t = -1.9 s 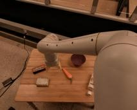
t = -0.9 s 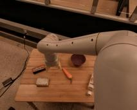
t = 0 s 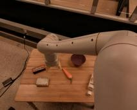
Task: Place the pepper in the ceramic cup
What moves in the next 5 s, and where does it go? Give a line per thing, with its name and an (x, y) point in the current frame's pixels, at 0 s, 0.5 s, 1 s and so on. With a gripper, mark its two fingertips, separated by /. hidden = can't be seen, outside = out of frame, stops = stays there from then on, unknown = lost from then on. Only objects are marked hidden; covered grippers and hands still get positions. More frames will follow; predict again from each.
orange pepper: (67, 74) (67, 74) (67, 74) (67, 74) (67, 74) (68, 74) (68, 74) (68, 70) (67, 63) (62, 56) (57, 48)
robot's right gripper: (48, 72)/(61, 71) (50, 73)/(63, 71) (55, 75)/(67, 72) (59, 76)/(70, 72) (61, 76)/(71, 72) (63, 76)/(71, 72) (67, 74)/(68, 74) (67, 71)/(68, 70) (66, 63)/(66, 63) (60, 55)/(61, 55) (56, 47)/(57, 47)

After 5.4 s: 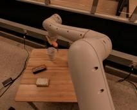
orange pepper: (54, 43) (49, 43) (49, 45) (49, 44) (48, 46) (48, 47) (49, 49) (51, 53) stops
robot's right gripper: (53, 43)/(53, 43) (49, 44)/(50, 44) (50, 45)/(50, 45) (49, 44)/(49, 44) (48, 46)/(49, 46) (47, 49)/(50, 47) (45, 51)/(54, 45) (44, 53)/(54, 46) (44, 52)/(54, 46) (44, 53)/(55, 46) (47, 52)/(58, 46)

